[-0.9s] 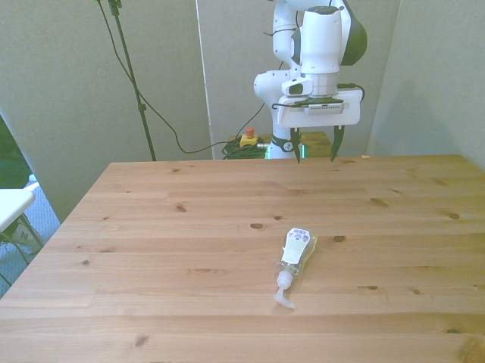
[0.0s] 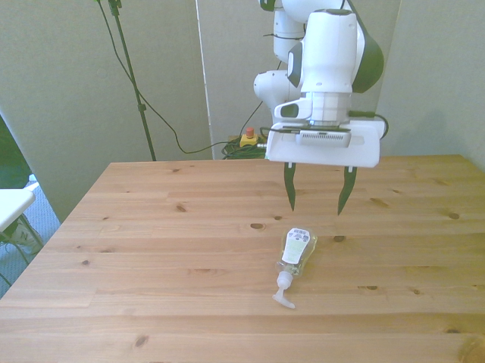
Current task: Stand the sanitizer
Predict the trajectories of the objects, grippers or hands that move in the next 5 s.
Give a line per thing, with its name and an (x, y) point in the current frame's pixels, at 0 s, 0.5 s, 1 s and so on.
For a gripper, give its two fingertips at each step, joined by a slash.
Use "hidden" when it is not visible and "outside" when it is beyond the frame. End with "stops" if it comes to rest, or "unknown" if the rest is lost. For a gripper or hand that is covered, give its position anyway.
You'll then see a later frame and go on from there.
clear sanitizer pump bottle: (295, 261) (295, 261) (295, 261) (295, 261) (296, 261) (299, 262) (305, 257) (316, 234) (323, 228) (323, 230) (322, 232)
robot gripper: (293, 211)/(338, 215) (273, 260)/(319, 271) (262, 283)/(307, 298) (258, 289)/(301, 304) (263, 292)/(296, 304) (272, 292)/(294, 300) (283, 280)/(296, 285) (299, 219)/(312, 223) (310, 203)/(324, 207) (306, 204)/(327, 210) (301, 204)/(329, 214)

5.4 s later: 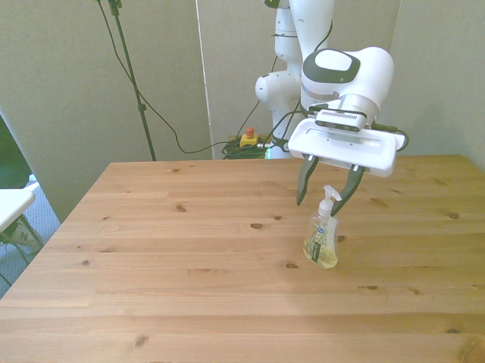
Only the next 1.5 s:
robot gripper: (298, 205)/(331, 216) (307, 206)/(348, 218) (308, 190)/(345, 196) (302, 169)/(334, 171)

